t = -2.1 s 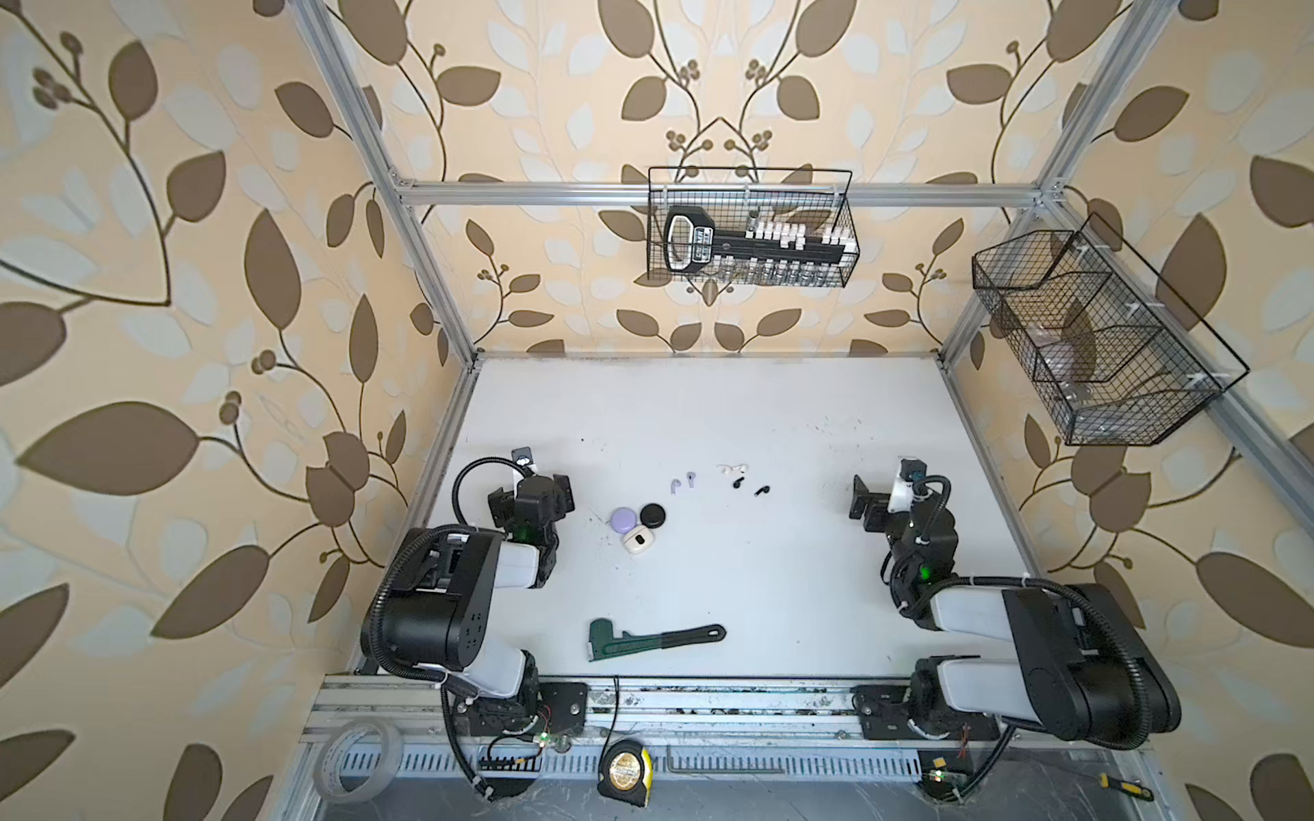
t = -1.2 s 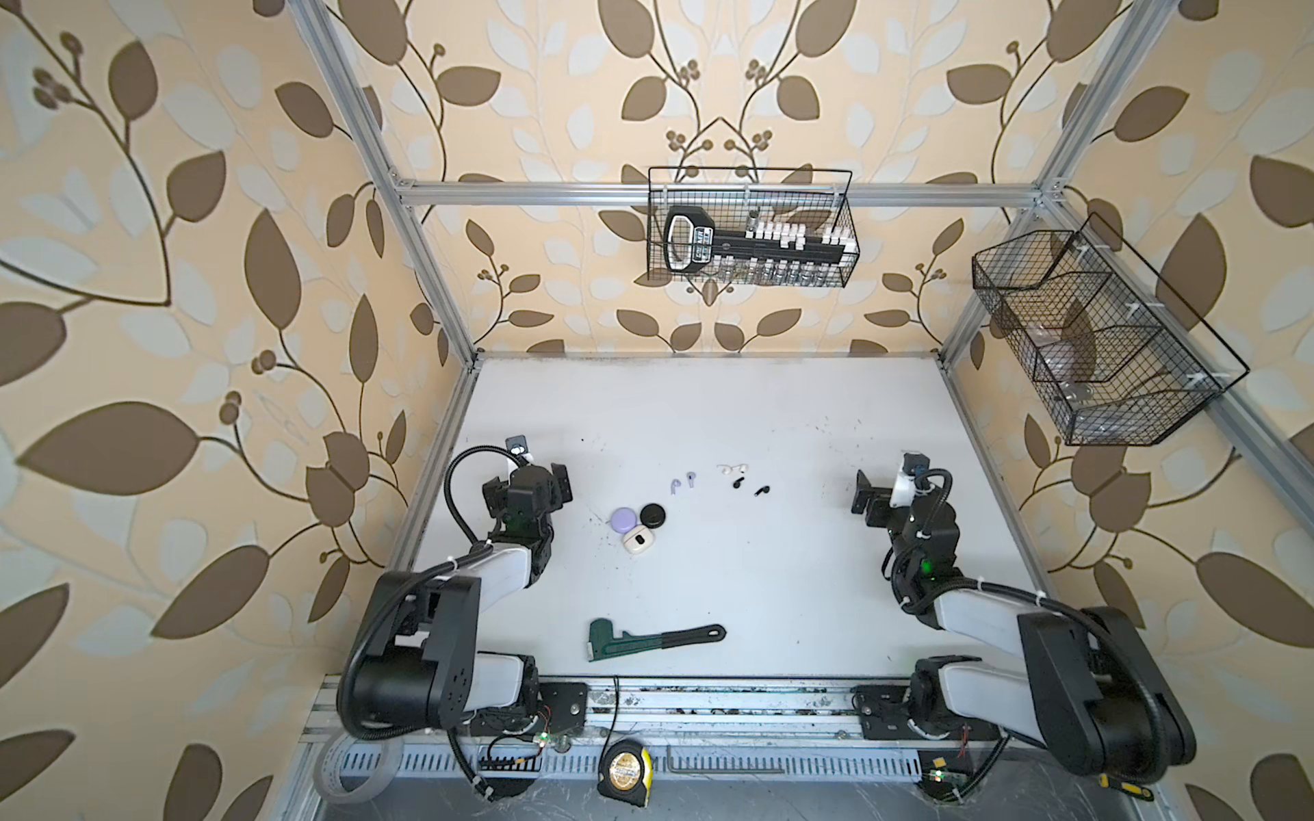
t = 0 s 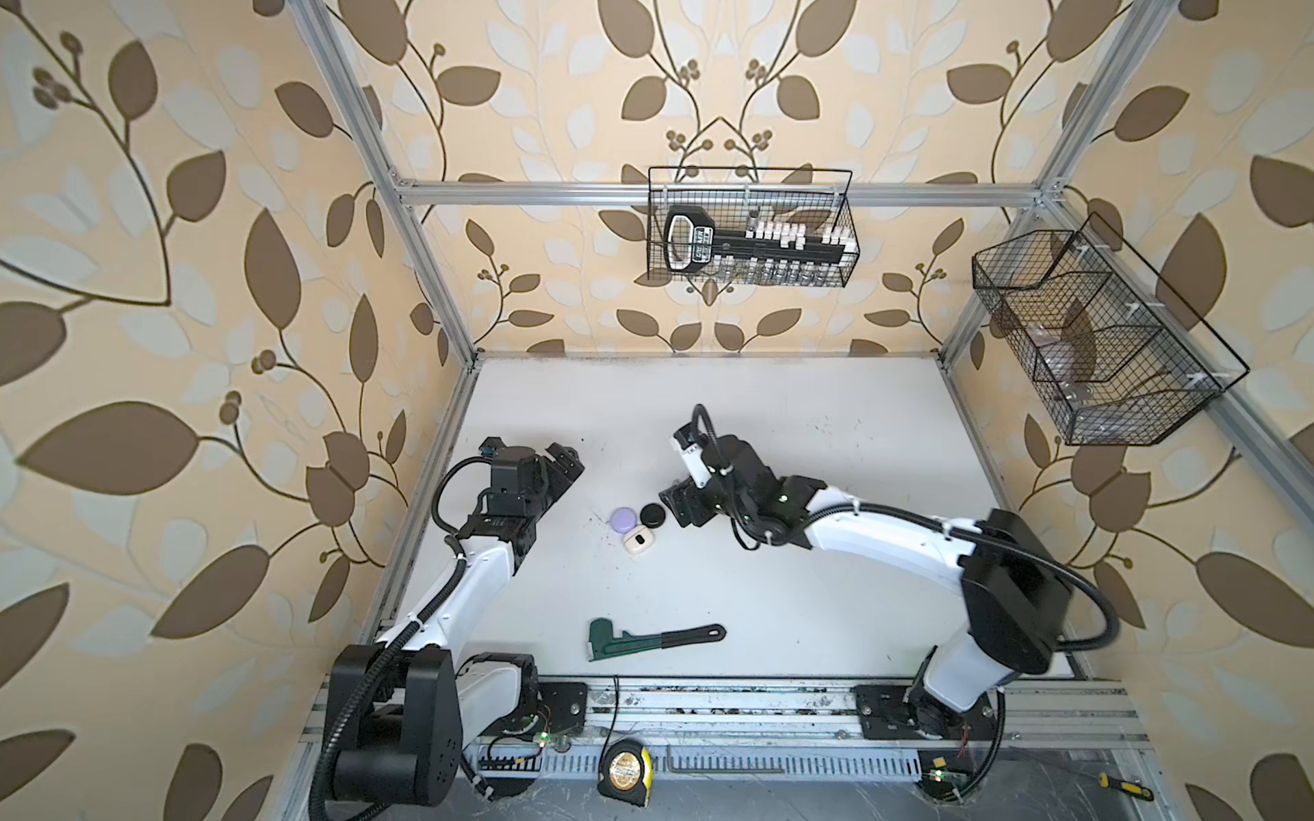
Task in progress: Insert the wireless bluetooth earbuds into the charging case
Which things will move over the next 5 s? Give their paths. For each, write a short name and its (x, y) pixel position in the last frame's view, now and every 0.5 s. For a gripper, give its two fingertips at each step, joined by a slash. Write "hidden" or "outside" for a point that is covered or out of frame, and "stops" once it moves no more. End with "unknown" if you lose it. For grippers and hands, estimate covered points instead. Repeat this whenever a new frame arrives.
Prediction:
black round charging case: (653, 515) (653, 515) hidden hidden hidden hidden hidden hidden hidden hidden (723, 505)
robot's left gripper: (540, 487)/(571, 452) (541, 483)/(574, 450) (540, 483)/(574, 451) (540, 483)/(573, 451) (539, 483)/(573, 451) (539, 483)/(573, 451) (538, 481)/(573, 449) (538, 481)/(573, 449) (538, 481)/(573, 449) (542, 474)/(576, 444) (602, 453)/(639, 443)
robot's right gripper: (662, 495)/(695, 473) (647, 504)/(683, 484) (643, 513)/(681, 490) (658, 517)/(695, 498) (693, 509)/(733, 496) (669, 481)/(713, 470) (670, 495)/(710, 482) (669, 501)/(700, 491) (676, 498)/(696, 491) (689, 495)/(710, 487) (706, 494)/(726, 474)

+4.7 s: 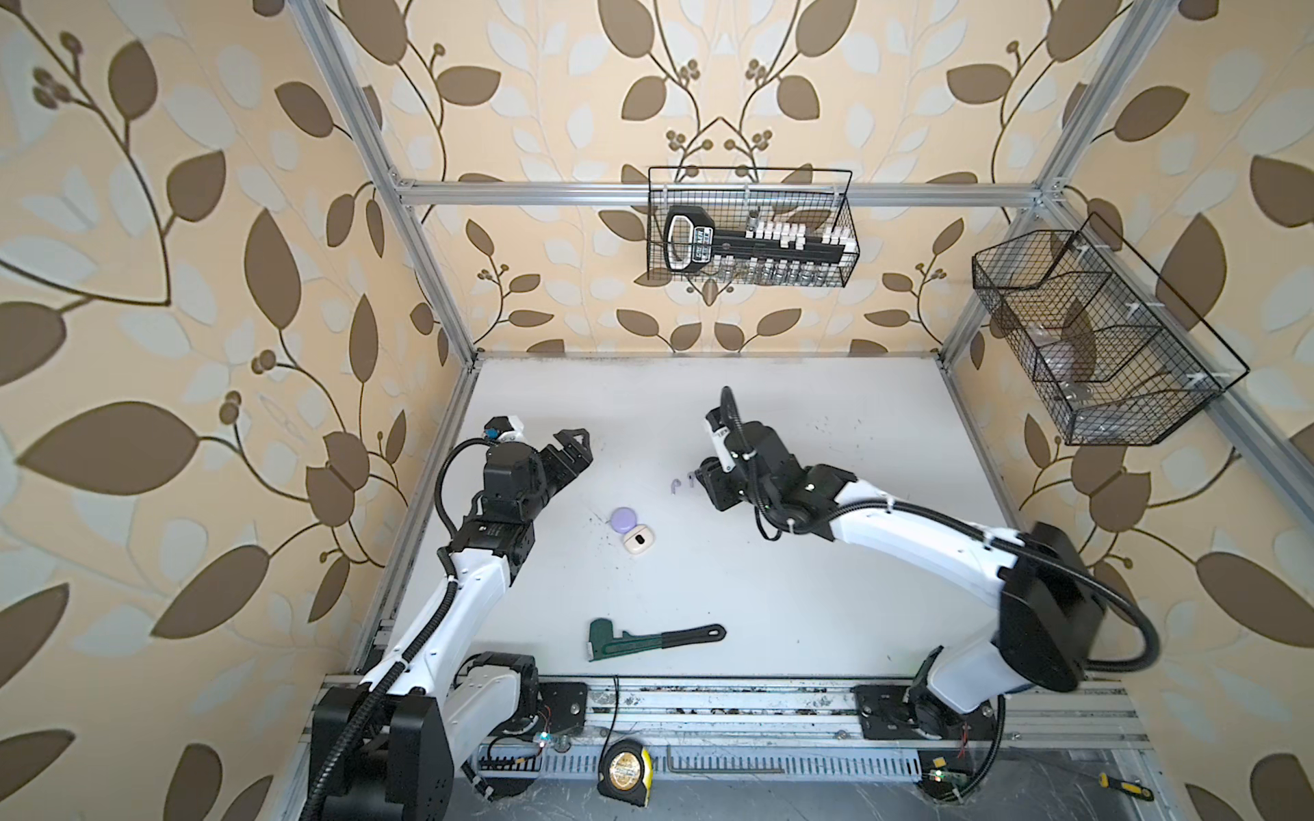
black round charging case: hidden (723, 505) (751, 488) (743, 503) (743, 507) (745, 507) (747, 506) (741, 508) (707, 516) (713, 506) (729, 522)
robot's left gripper: (552, 461)/(587, 434) (616, 443)/(651, 445) (665, 463)/(690, 481) (711, 482)/(730, 505) (726, 499)/(740, 517) (732, 501)/(743, 517) (740, 505)/(747, 515) (737, 501)/(743, 509) (699, 521)/(705, 531) (706, 509)/(712, 518) (728, 525)/(731, 537)
robot's right gripper: (699, 474)/(720, 463) (710, 514)/(729, 491) (738, 496)/(757, 475) (728, 520)/(744, 495) (728, 519)/(744, 495) (729, 519)/(745, 495) (731, 519)/(747, 495) (730, 526)/(759, 488) (781, 487)/(826, 454) (753, 517)/(782, 481) (739, 541)/(762, 500)

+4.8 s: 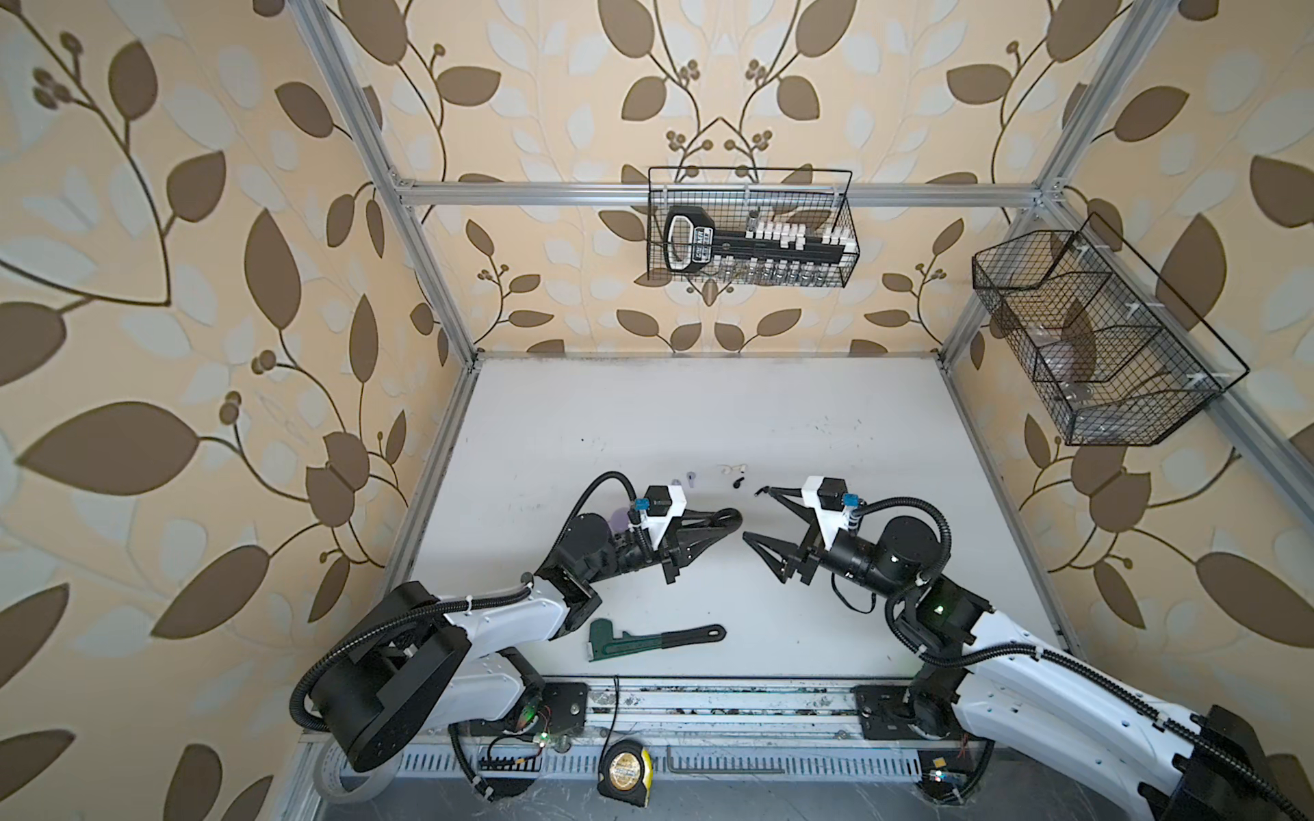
black round charging case: (727, 519) (733, 526) (739, 533) (739, 532) (735, 519) (728, 514) (724, 511) (723, 513) (700, 480) (689, 471) (685, 471)
robot's left gripper: (721, 519)/(725, 529) (733, 530)/(735, 541) (736, 541)/(736, 552) (736, 540)/(737, 552) (732, 527)/(734, 538) (723, 521)/(726, 532) (720, 519)/(724, 530) (719, 519)/(723, 531) (697, 491)/(703, 499) (685, 478)/(691, 485) (681, 478)/(687, 484)
robot's right gripper: (745, 534)/(769, 494) (741, 536)/(764, 496) (743, 527)/(768, 490) (744, 515)/(774, 480) (782, 477)/(823, 458) (794, 455)/(841, 466) (820, 433)/(868, 450) (785, 448)/(825, 457) (755, 471)/(792, 473) (762, 483)/(795, 485) (767, 489)/(798, 494)

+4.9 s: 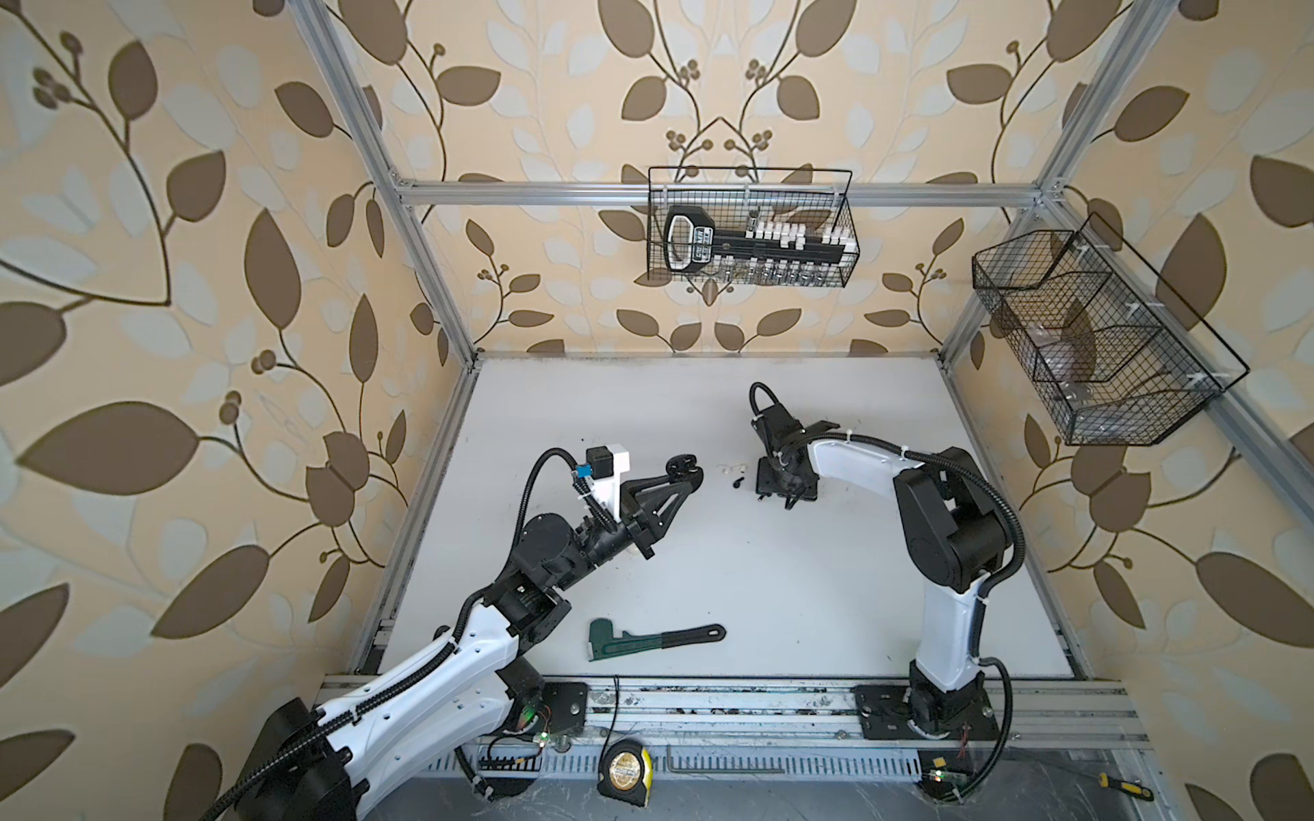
black round charging case: (684, 470) (688, 474) (693, 478) (697, 482) (701, 487) (704, 492) (706, 495) stops
black earbud: (764, 493) hidden hidden hidden hidden hidden hidden (778, 509) stops
robot's left gripper: (682, 478)/(688, 484) (681, 480)/(687, 486) (681, 483)/(688, 489) (702, 504)/(708, 512) stops
robot's right gripper: (766, 489)/(798, 493) (770, 494)/(799, 497) (772, 500)/(798, 503) (773, 505)/(796, 506) (768, 513)/(793, 513) (770, 507)/(793, 506) (768, 507)/(787, 506) (774, 502)/(786, 502) (774, 503)/(782, 503) (775, 504)/(781, 504) (783, 513)/(787, 513)

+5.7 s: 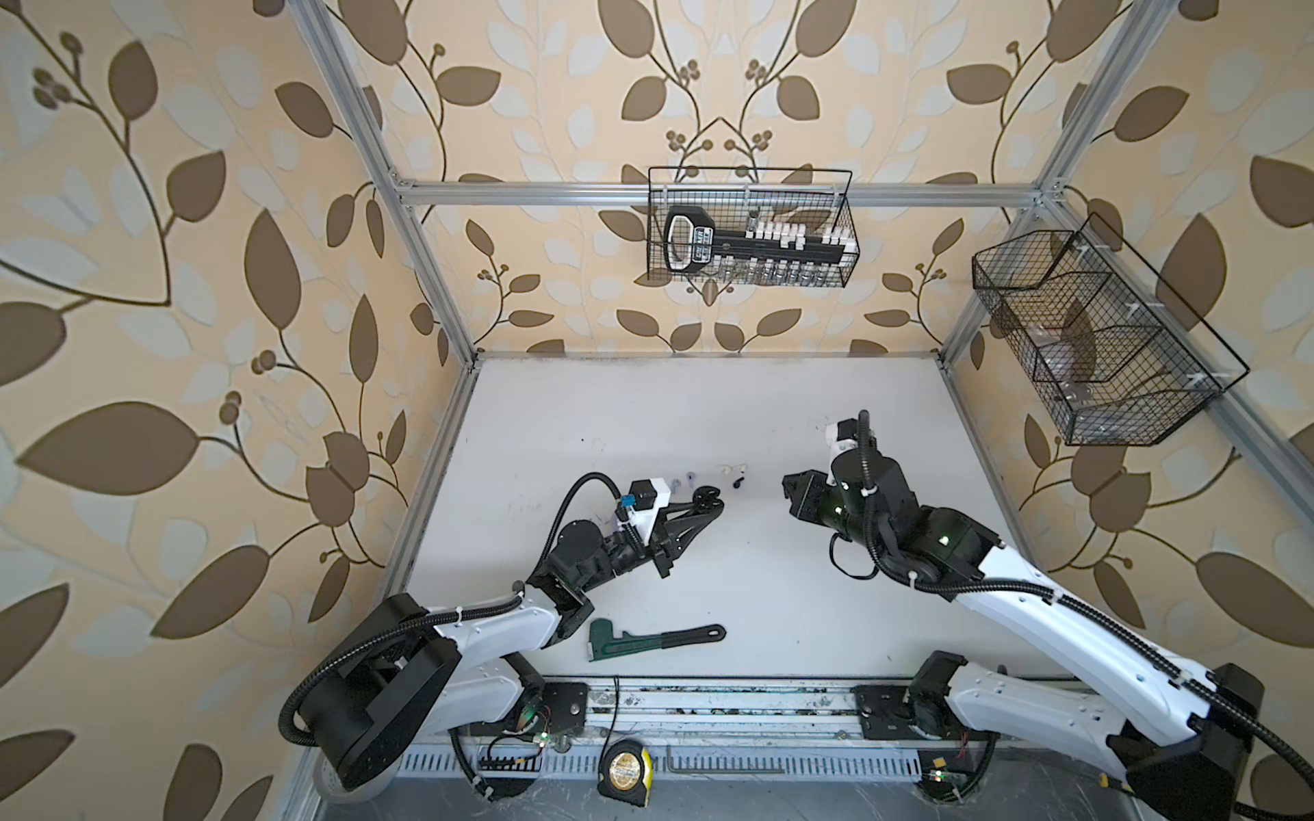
black earbud: (786, 495) (768, 493) (739, 495) (728, 502) (715, 509) (712, 513) (712, 517) (711, 517) (710, 517) (706, 509) (701, 504)
robot's right gripper: (786, 480)/(791, 482) (768, 480)/(772, 481) (741, 484)/(744, 483) (729, 492)/(732, 491) (719, 503)/(722, 503) (718, 510)/(720, 509) (718, 516)/(720, 515) (712, 520)/(723, 517) (731, 521)/(749, 517) (791, 442)/(830, 450) (813, 457)/(853, 469)

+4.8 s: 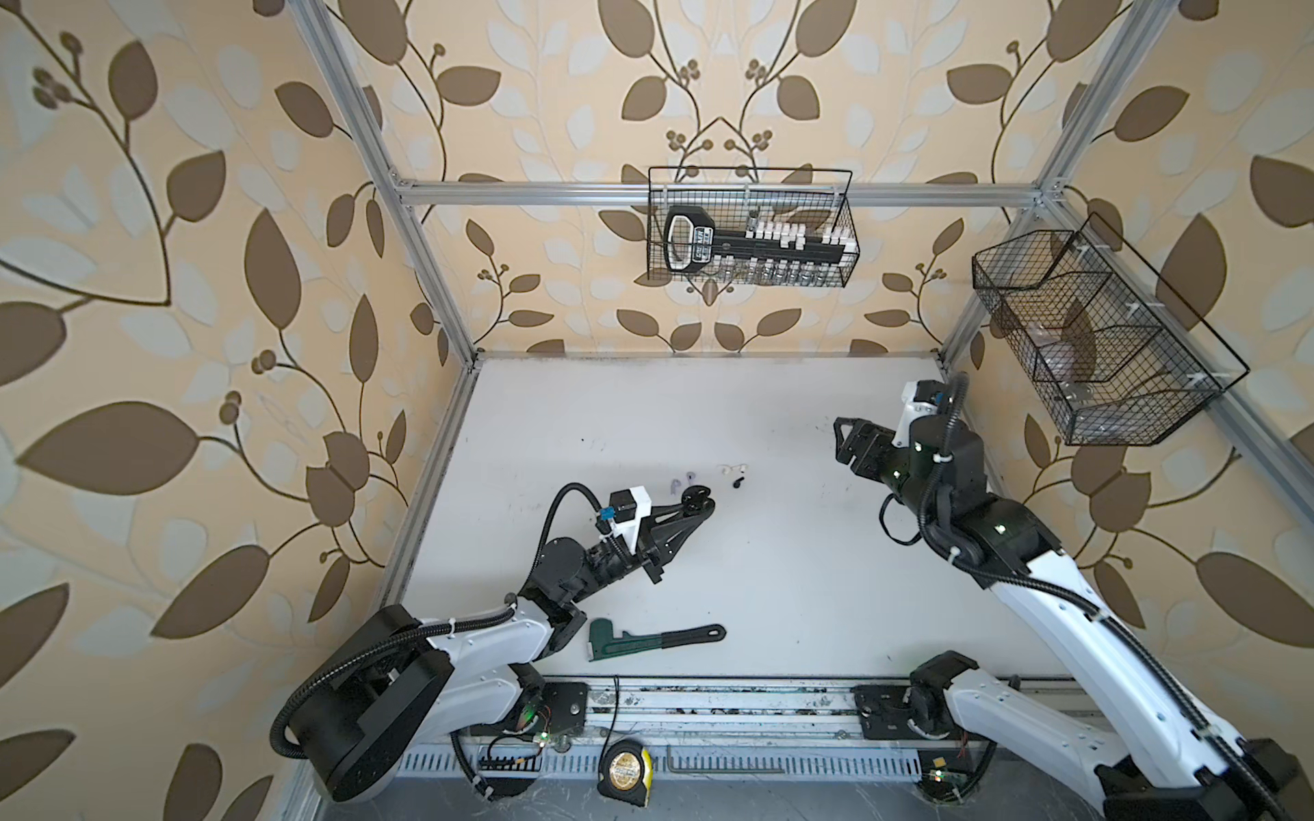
black earbud: (737, 482) (737, 482) hidden hidden hidden hidden hidden hidden hidden (780, 491) (780, 491)
robot's right gripper: (836, 423)/(878, 437) (776, 483)/(814, 488) (734, 475)/(771, 472) (737, 477)/(770, 474) (755, 501)/(783, 500) (768, 496)/(789, 497) (778, 496)/(799, 497) (786, 493)/(807, 495) (792, 491)/(814, 493) (788, 480)/(811, 483) (781, 471)/(812, 476)

